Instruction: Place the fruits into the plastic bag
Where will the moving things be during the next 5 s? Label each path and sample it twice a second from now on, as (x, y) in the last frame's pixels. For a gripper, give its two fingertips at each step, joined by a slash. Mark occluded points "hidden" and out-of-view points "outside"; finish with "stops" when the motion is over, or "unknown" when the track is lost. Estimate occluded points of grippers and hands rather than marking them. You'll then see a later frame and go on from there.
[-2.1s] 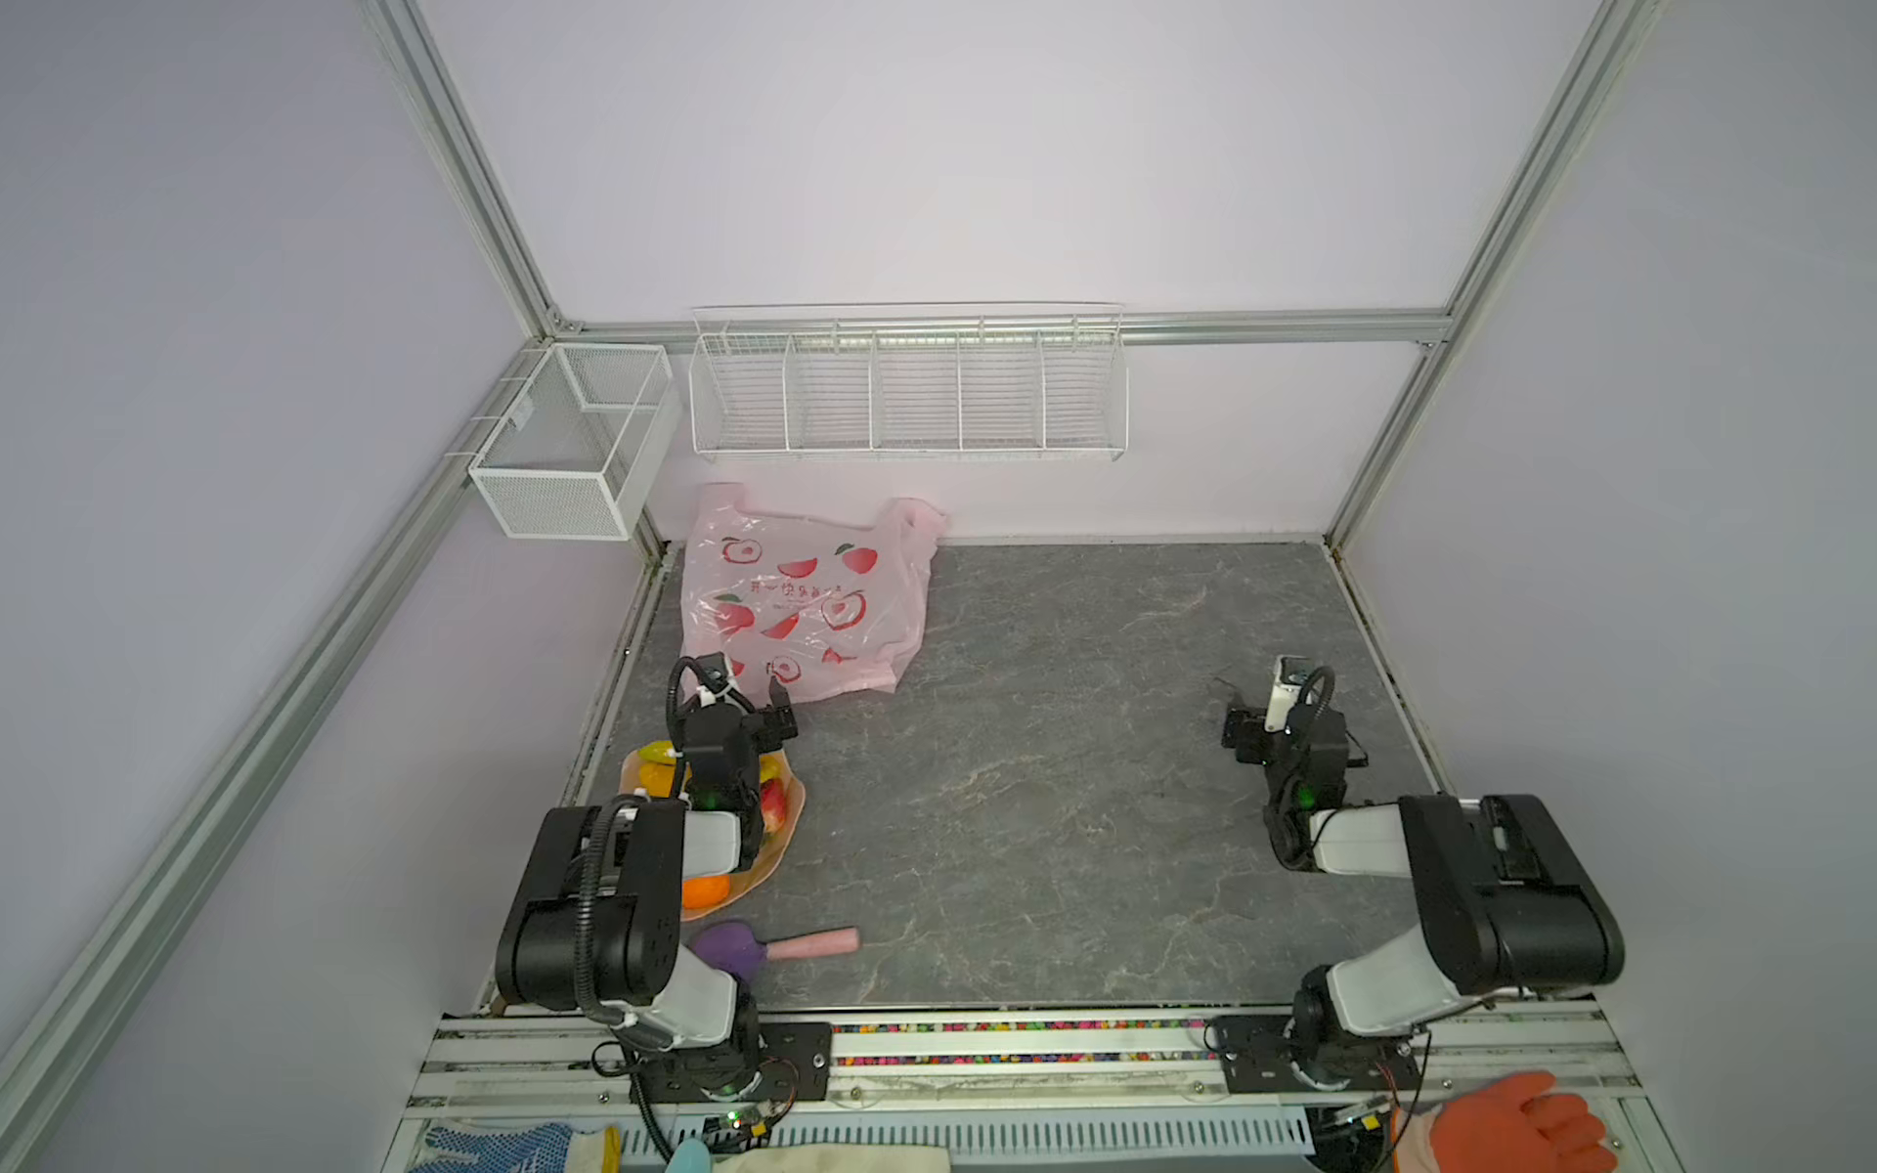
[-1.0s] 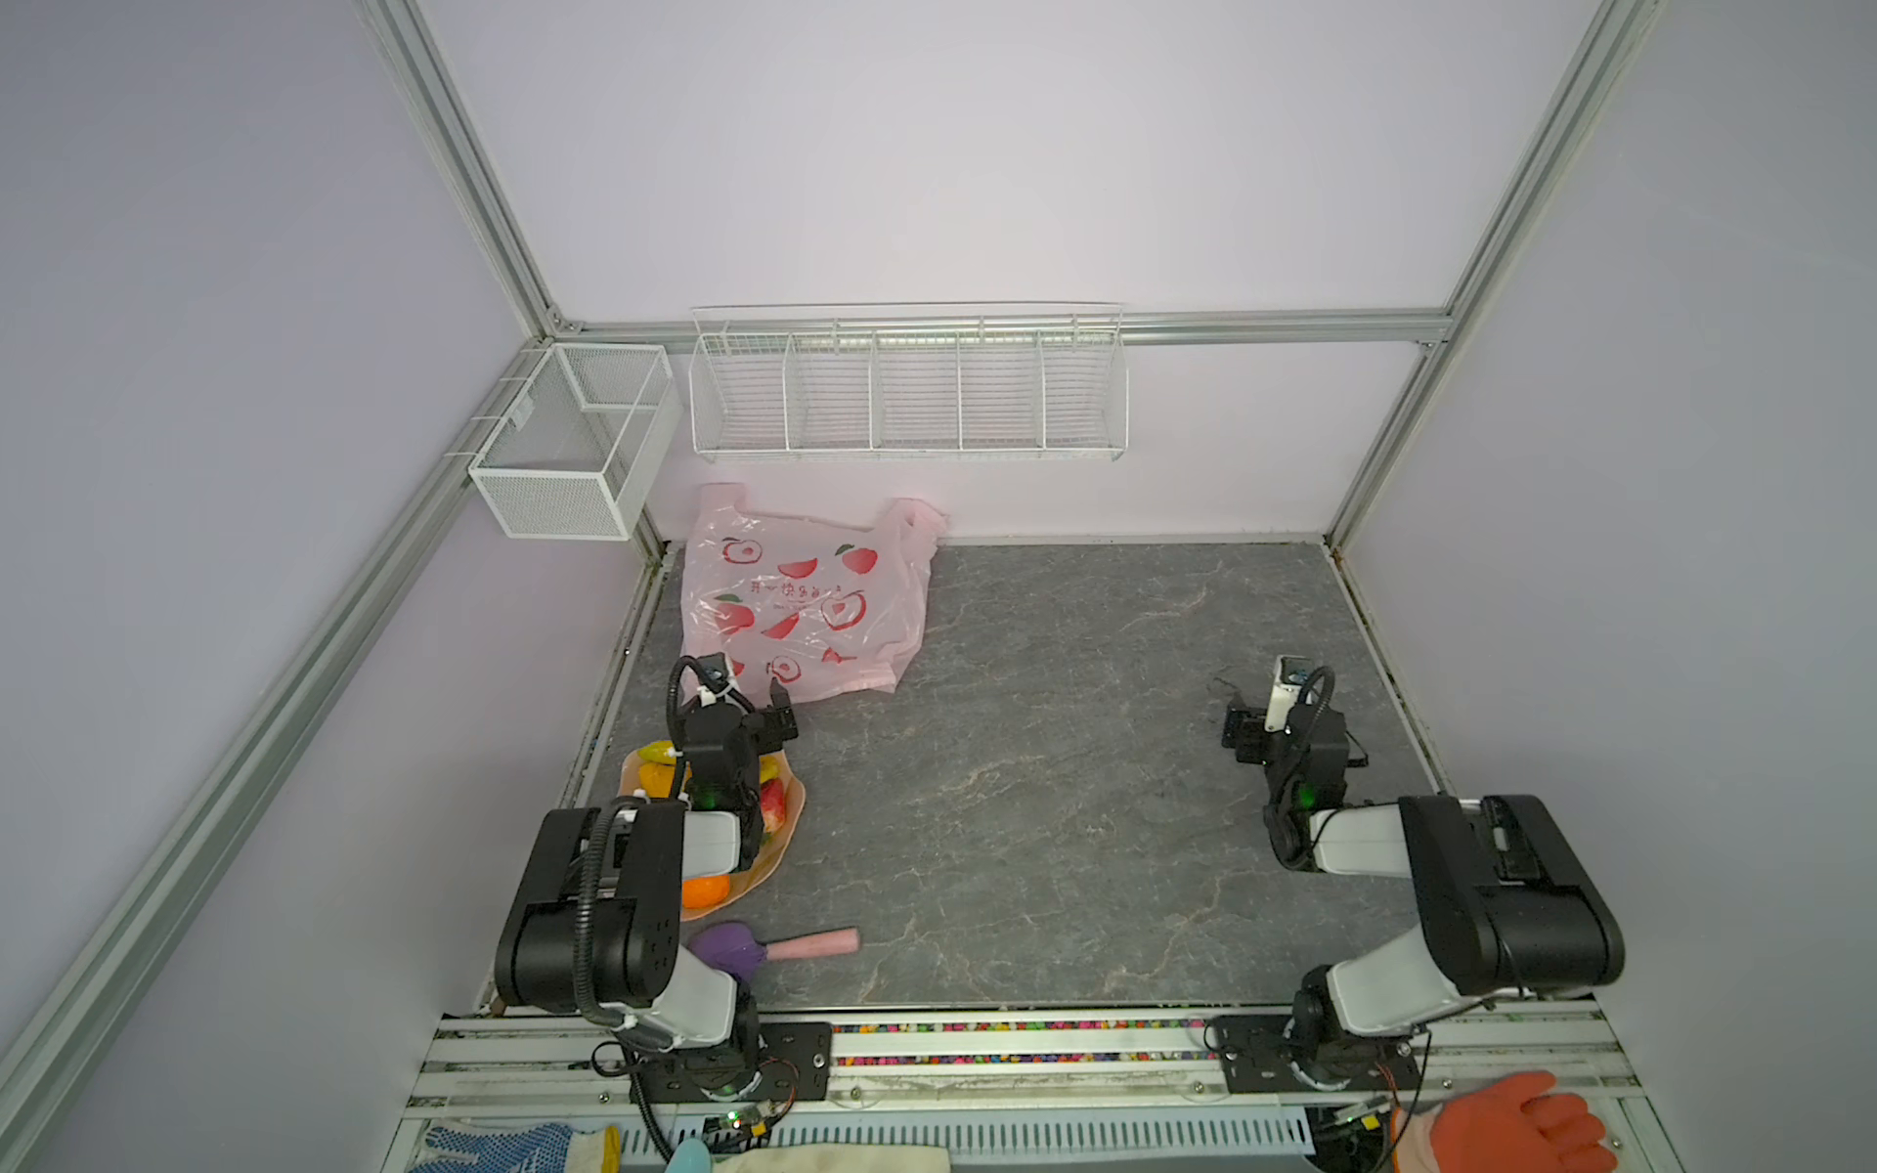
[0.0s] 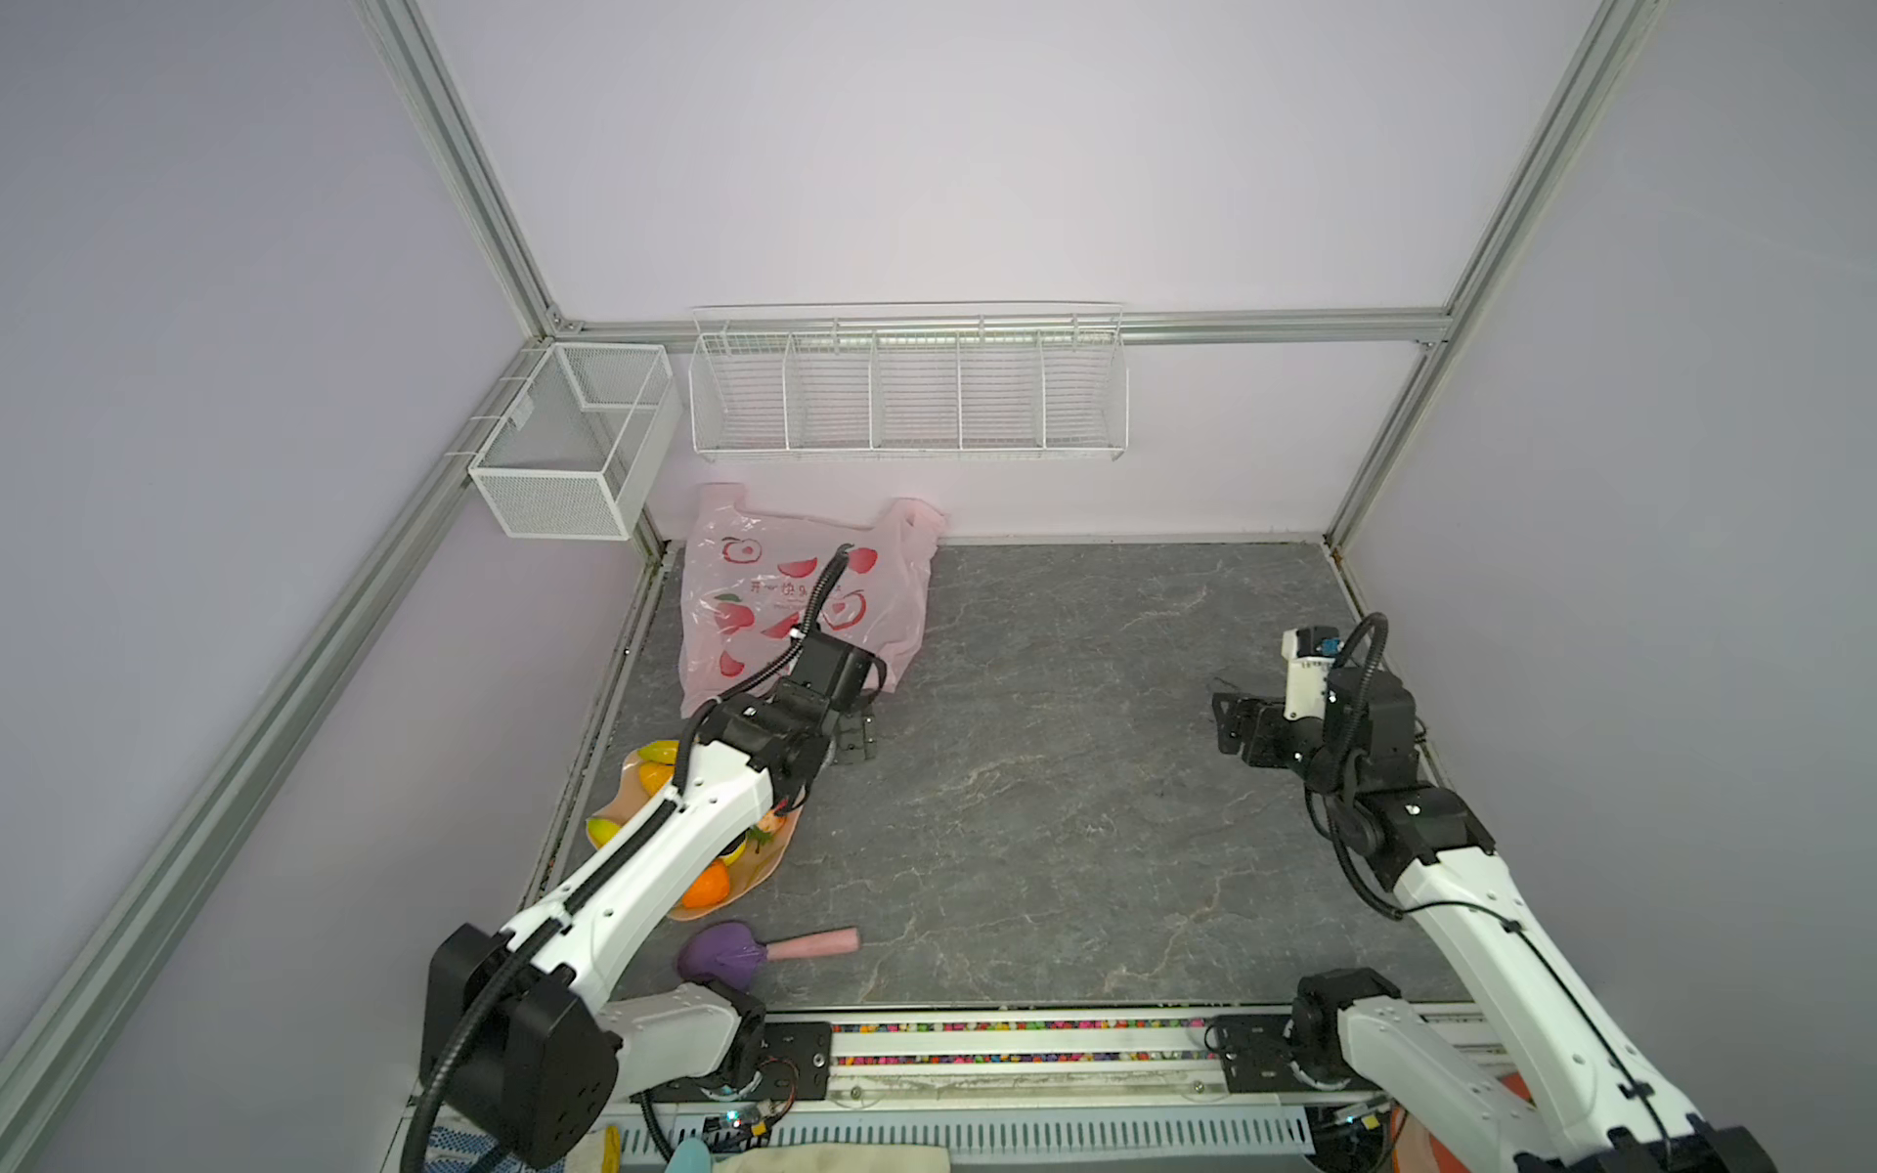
peach scalloped bowl: (695, 818) (695, 818) (695, 818) (703, 817) (713, 815) (711, 815) (707, 815) (722, 812) (784, 798) (847, 783) (859, 780)
golden yellow banana: (701, 760) (694, 757) (694, 757) (708, 757) (724, 757) (721, 757) (719, 757) (736, 754) (805, 742) (875, 730) (889, 727)
red-yellow strawberry: (757, 815) (754, 818) (756, 818) (764, 816) (774, 812) (774, 814) (774, 818) (792, 815) (848, 803) (904, 791) (915, 789)
orange: (704, 886) (704, 886) hidden hidden hidden hidden hidden hidden hidden (850, 839) (850, 839)
bright yellow banana: (639, 856) hidden (657, 853) hidden hidden hidden hidden hidden hidden (821, 801) (821, 801)
round yellow fruit: (660, 777) (660, 777) hidden hidden hidden hidden hidden hidden hidden (842, 739) (842, 739)
red apple: hidden hidden (666, 836) (674, 834) (683, 833) (682, 833) (677, 833) (692, 830) (756, 810) (820, 790) (833, 786)
robot's left gripper: (787, 733)/(854, 726) (798, 795)/(840, 794) (793, 797)/(821, 799) (805, 792)/(813, 793) (852, 776)/(858, 776) (797, 784)/(820, 786) (797, 795)/(808, 796) (821, 793)/(823, 794) (939, 776)/(941, 777) (912, 731)/(966, 737) (855, 643)/(902, 643)

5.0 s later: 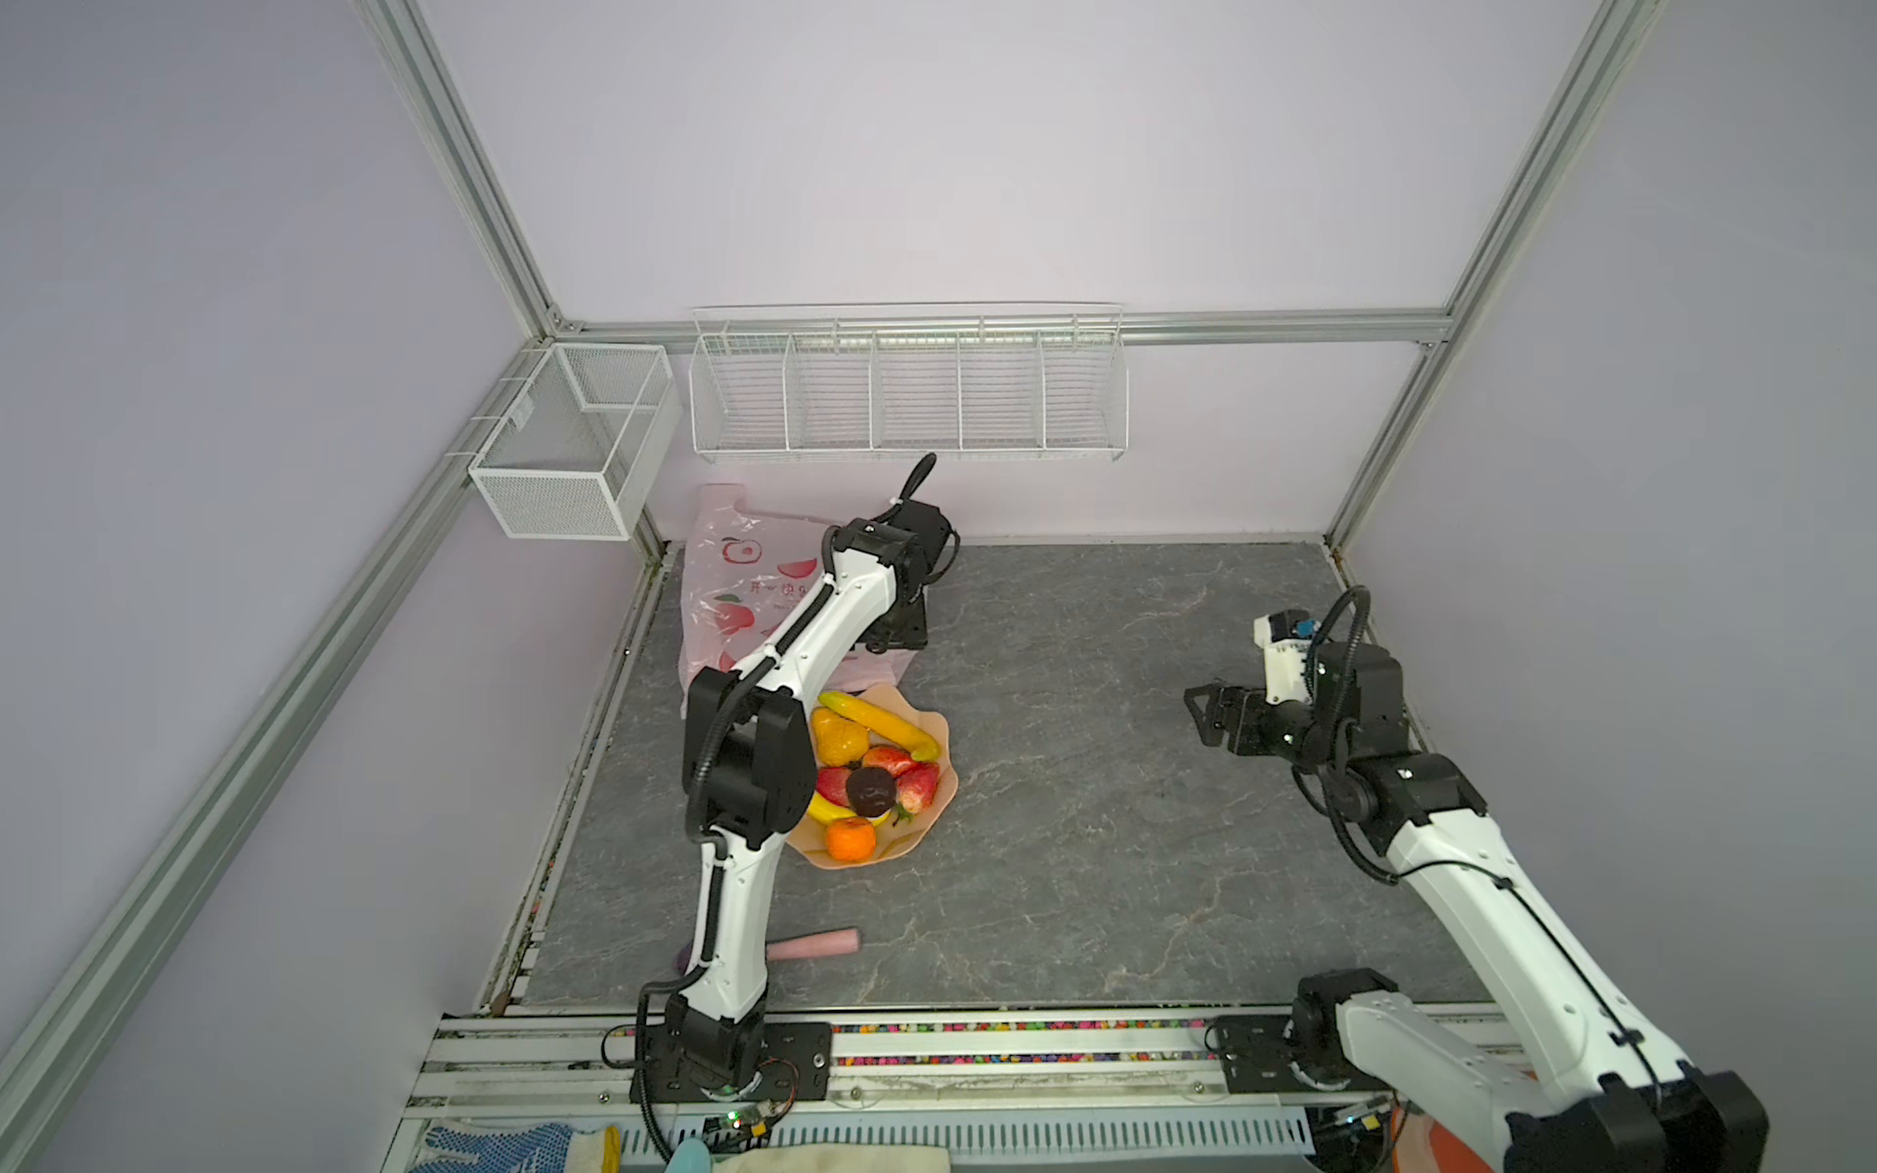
pink plastic bag: (804, 598) (804, 598) (918, 613) (1150, 713) (1135, 698) (1135, 698) (1122, 707) (1110, 721) (1103, 735) (1102, 735) (1095, 707)
robot's left gripper: (855, 643)/(902, 643) (884, 663)/(899, 664) (1047, 671)/(1049, 672) (1121, 847)/(1124, 850) (1019, 720)/(1074, 736) (1058, 657)/(1116, 653) (1090, 576)/(1155, 552) (1102, 631)/(1164, 606) (1114, 673)/(1174, 654) (1152, 691)/(1157, 690) (1090, 628)/(1091, 628)
robot's right gripper: (1186, 695)/(1245, 696) (1194, 674)/(1255, 677) (1275, 659)/(1337, 691) (1305, 650)/(1357, 694) (1276, 649)/(1329, 686) (1172, 660)/(1212, 689) (1164, 655)/(1172, 656) (1152, 678)/(1158, 677) (1142, 697)/(1147, 696) (1133, 700)/(1138, 699) (1184, 670)/(1243, 684)

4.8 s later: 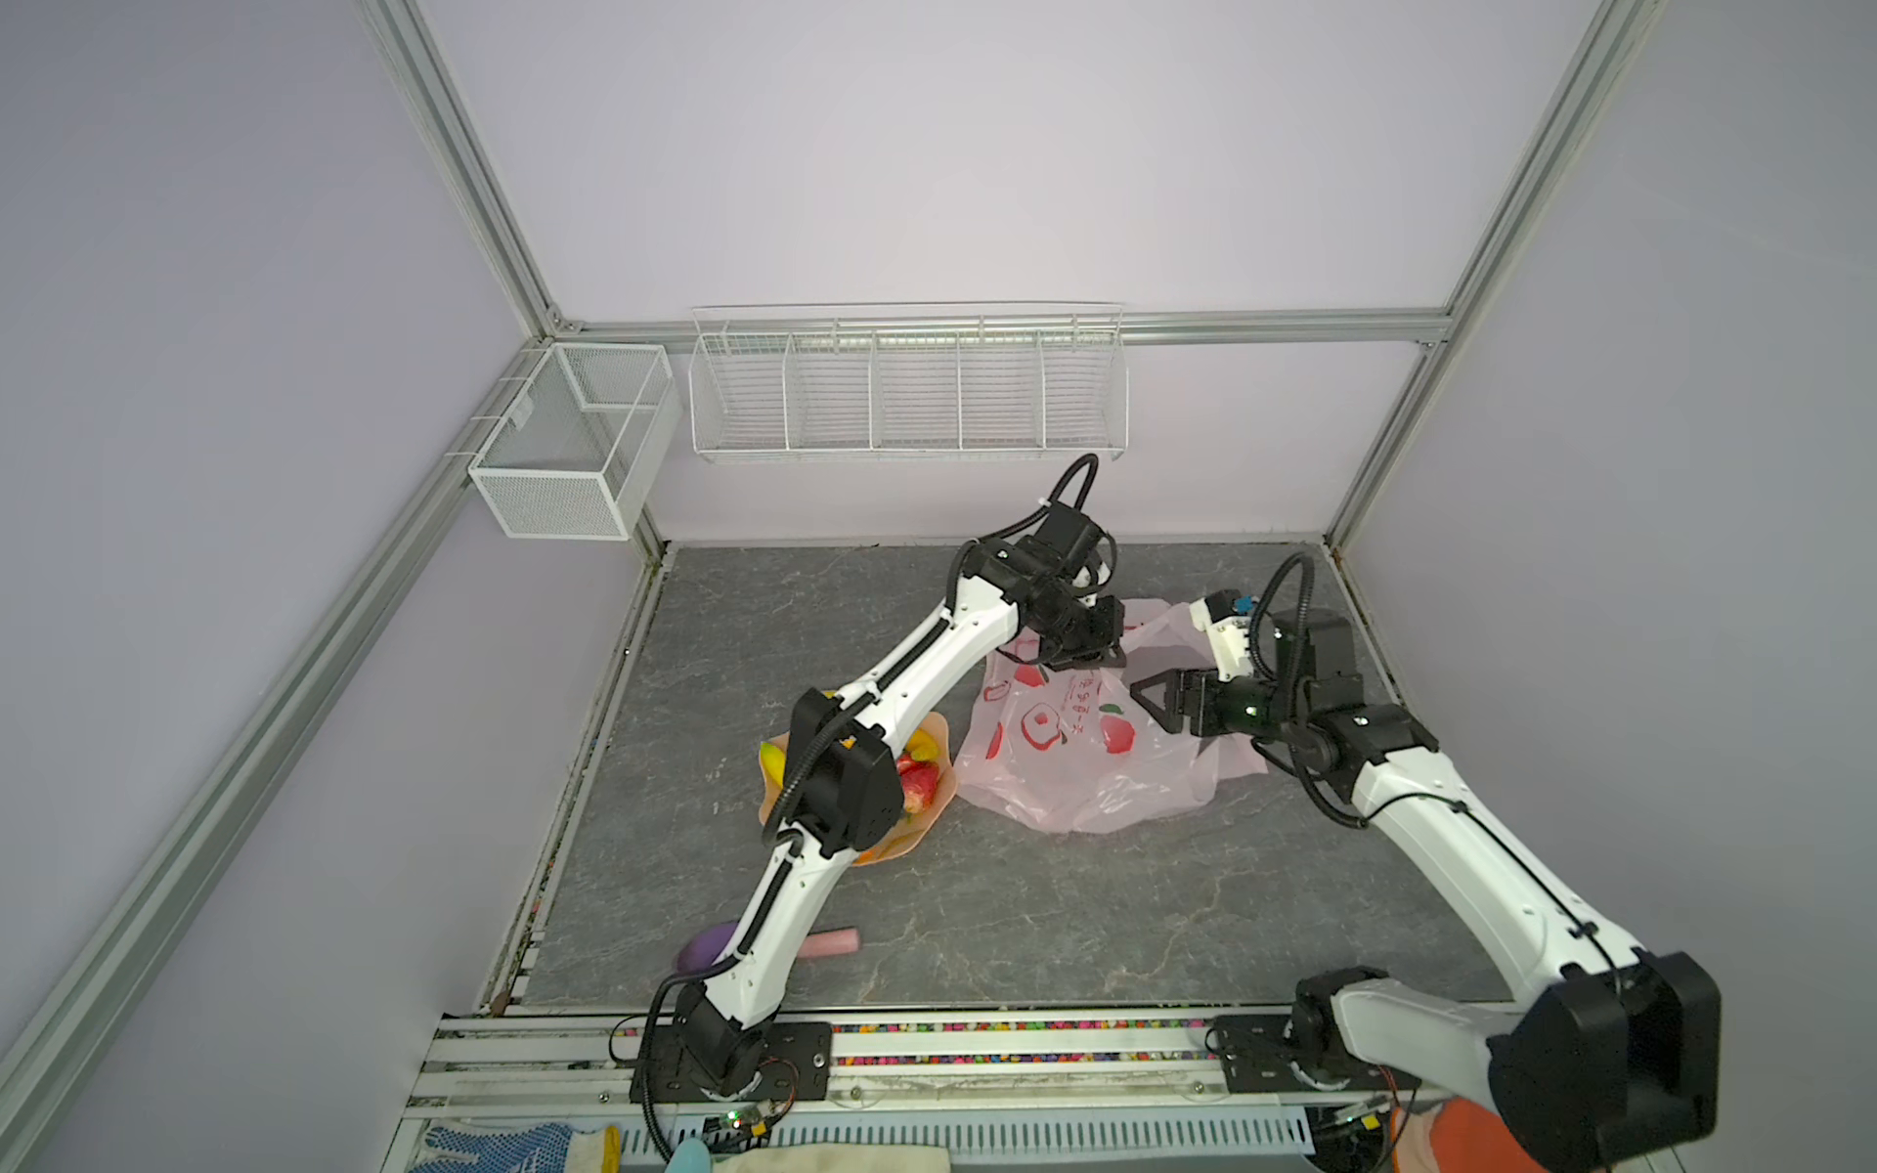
pink plastic bag: (1100, 724) (1091, 693) (1090, 708) (1102, 693) (1178, 626) (1210, 687) (1201, 776) (1167, 771) (1147, 768) stops
robot's left gripper: (1126, 665)/(1128, 664) (1092, 620)/(1094, 620) (1089, 637)/(1090, 637) (1080, 634)/(1081, 634) (1085, 585)/(1086, 584) (1075, 685)/(1103, 663) (951, 678)/(1010, 653) (863, 731)/(934, 715) (892, 735)/(942, 735) (915, 756)/(937, 756) (923, 752)/(925, 752)
robot's right gripper: (1132, 690)/(1173, 687) (1229, 673)/(1280, 704) (1178, 722)/(1213, 760) (1156, 725)/(1166, 735) (1296, 561)/(1298, 562) (1227, 631)/(1230, 631) (1148, 689)/(1152, 689) (1111, 671)/(1114, 672) stops

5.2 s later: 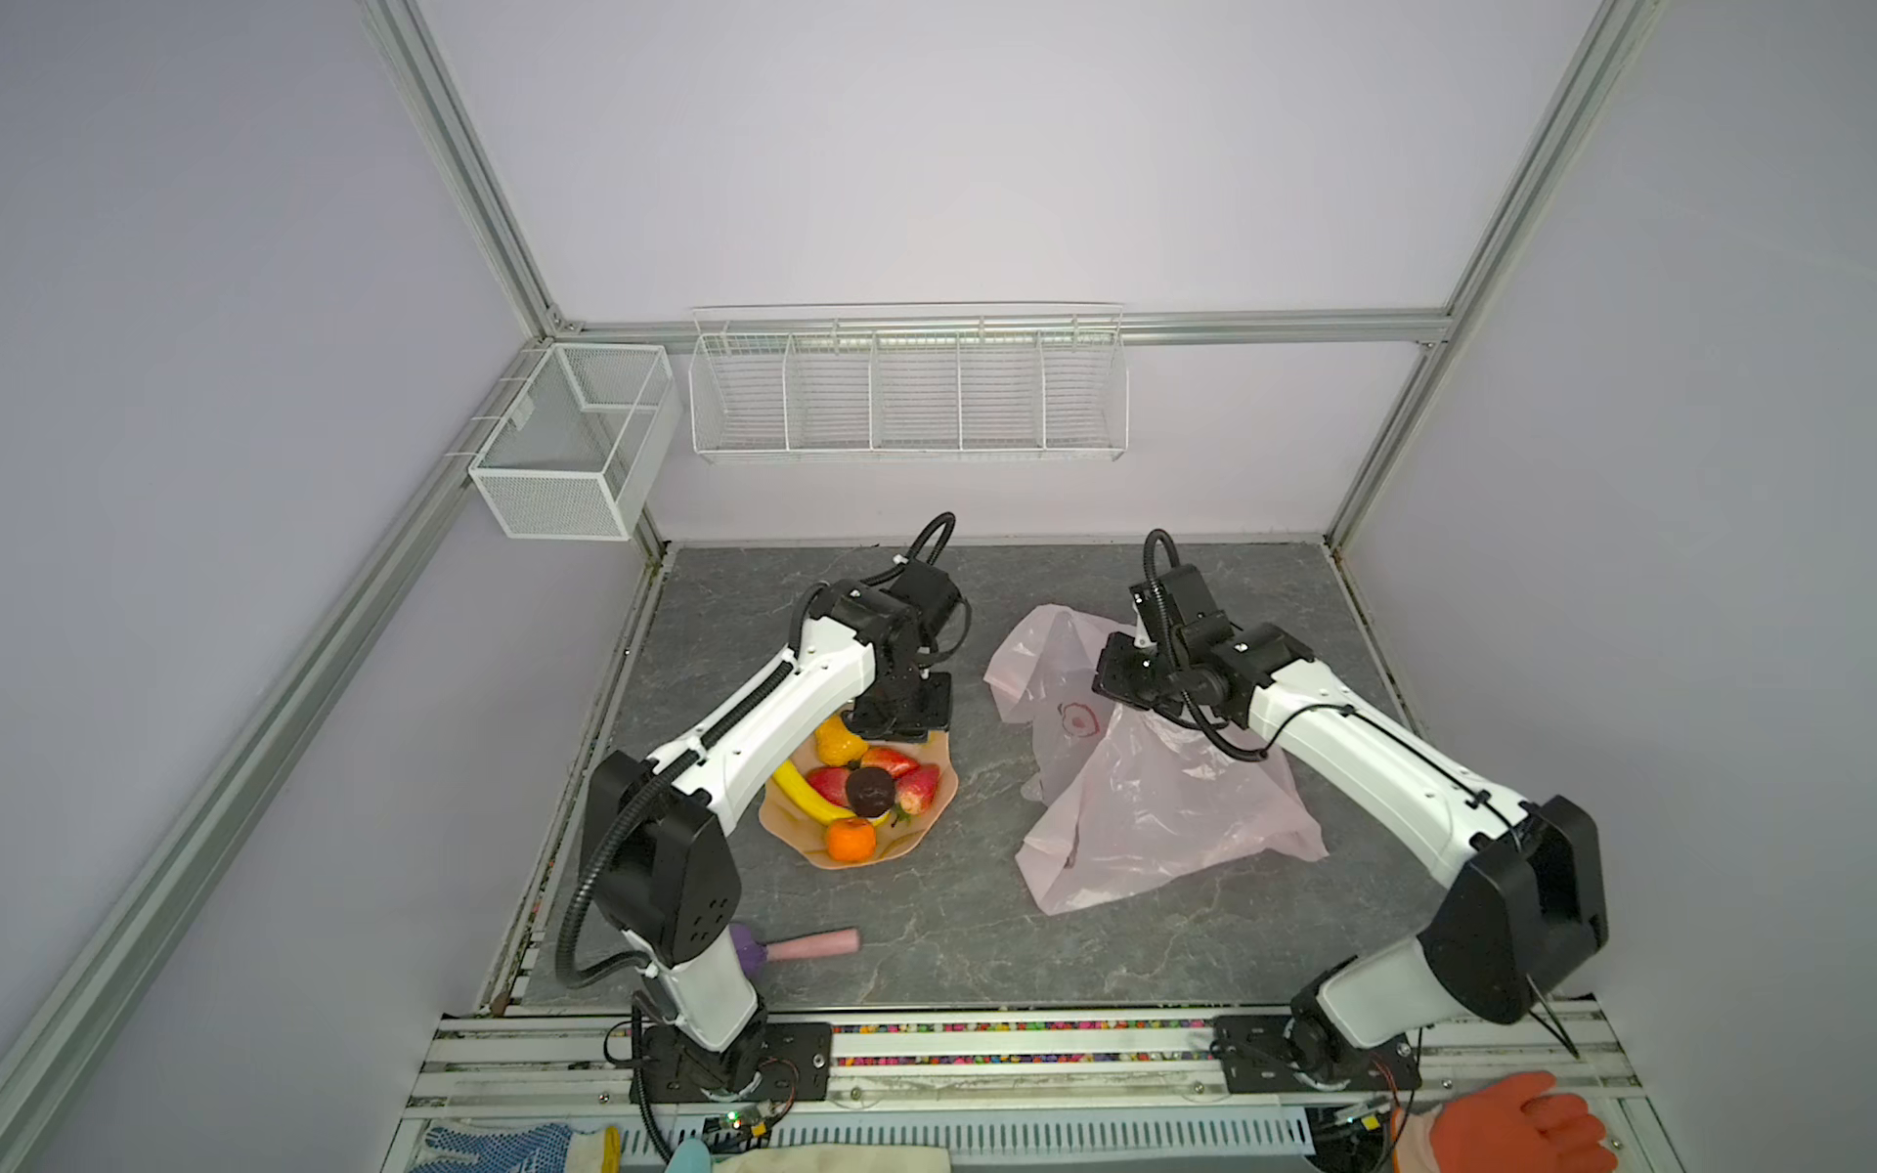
pink plastic bag: (1147, 768) (1144, 768) (1123, 759) (1107, 757) (1112, 759) (1112, 756) (1114, 753) (1112, 770) stops
golden yellow banana: hidden (1003, 701) (1043, 696) (1054, 706) (1067, 717) (1082, 705) (1083, 711) (1092, 722) stops
robot's left gripper: (921, 739)/(923, 739) (1017, 743)/(1018, 743) (1049, 739)/(1050, 739) (1060, 779)/(1061, 780) (1079, 790)/(1080, 791) (1102, 768)/(1122, 775) (1057, 742)/(1118, 754) (917, 734)/(993, 731) (832, 792)/(904, 780) (846, 795)/(894, 786) (848, 771)/(889, 764)

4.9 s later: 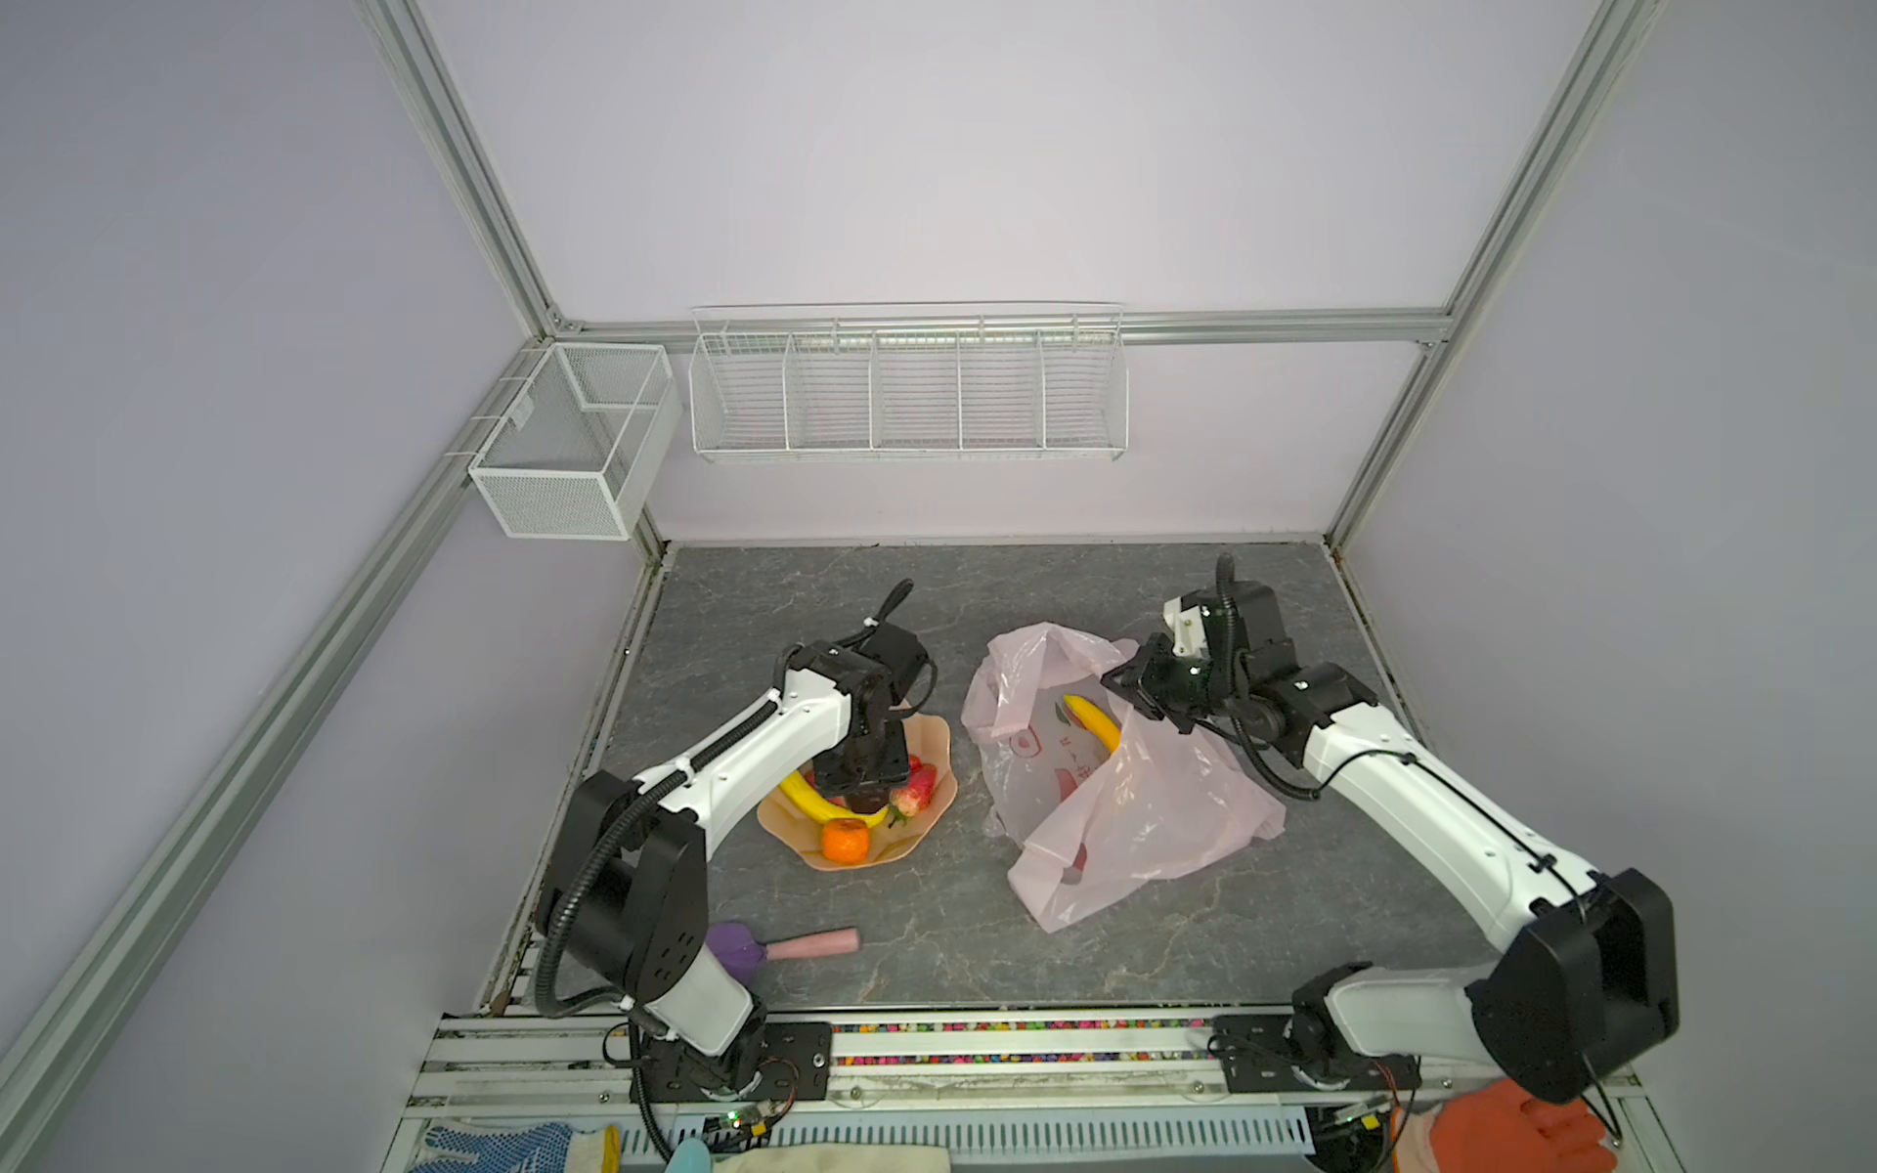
dark purple round fruit: (865, 789) (886, 750) (1000, 763) (1033, 788) (1073, 766) hidden hidden hidden hidden hidden hidden
robot's left gripper: (846, 790)/(886, 783) (876, 737)/(916, 730) (994, 765)/(1025, 765) (1029, 799)/(1059, 799) (1085, 789)/(1115, 790) (1141, 773)/(1169, 770) (1132, 768)/(1190, 761) (1057, 713)/(1122, 703) (877, 738)/(953, 717) (870, 775)/(923, 771) (885, 787)/(932, 788)
robot's right gripper: (1102, 679)/(1104, 680) (1103, 677)/(1105, 679) (1103, 675)/(1105, 677) (1104, 675)/(1106, 677) (1104, 678)/(1106, 681) (1108, 684)/(1110, 686) (1122, 670)/(1123, 672) (1141, 670)/(1142, 672) stops

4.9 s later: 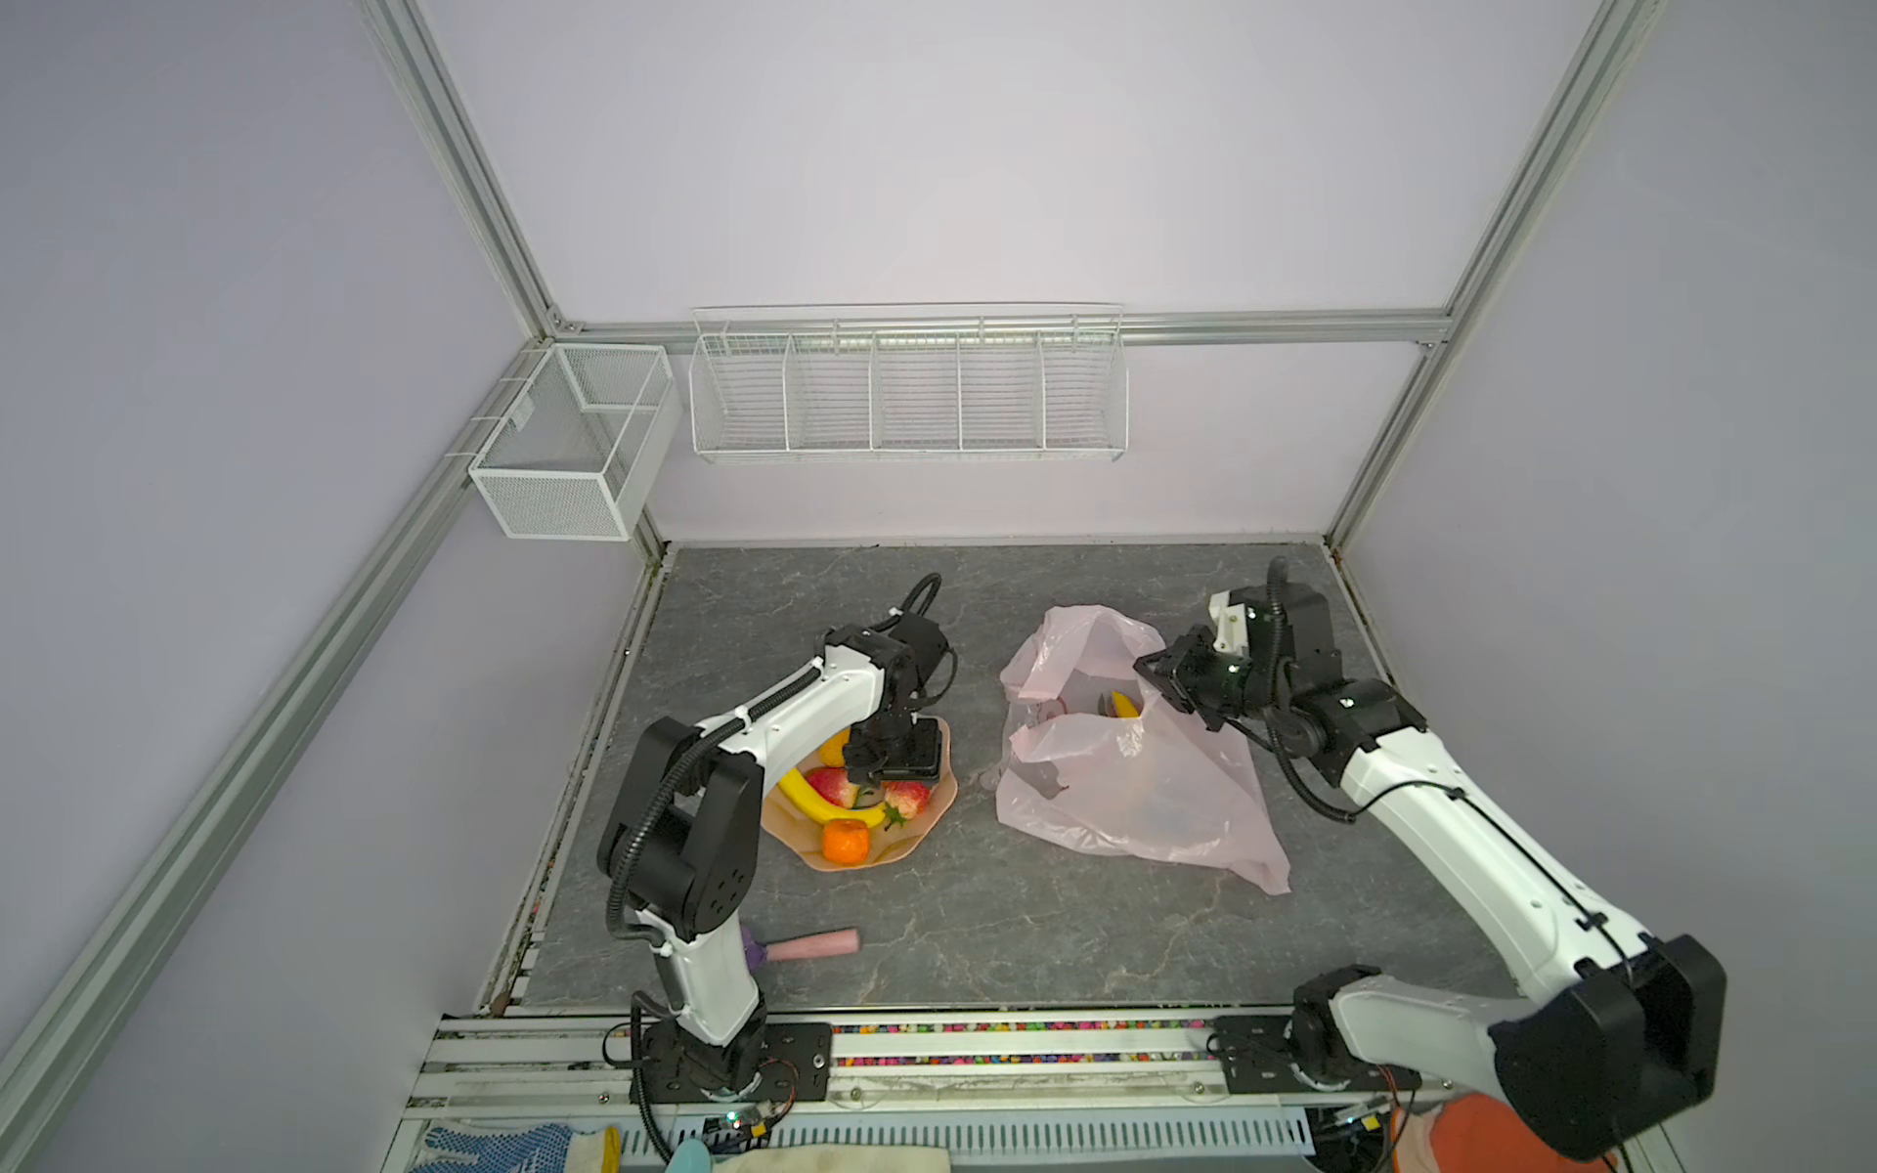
red-yellow strawberry: (906, 792) (904, 794) (910, 767) (964, 719) (1034, 716) (1070, 773) (1085, 765) hidden hidden hidden hidden
robot's left gripper: (882, 785)/(930, 785) (889, 791)/(929, 791) (896, 775)/(927, 775) (942, 705)/(971, 703) (1025, 702)/(1049, 701) (1063, 774)/(1087, 778) (1103, 755)/(1127, 760) (1173, 776)/(1196, 779) (1155, 775)/(1219, 782) (1076, 746)/(1150, 754) (919, 729)/(998, 725)

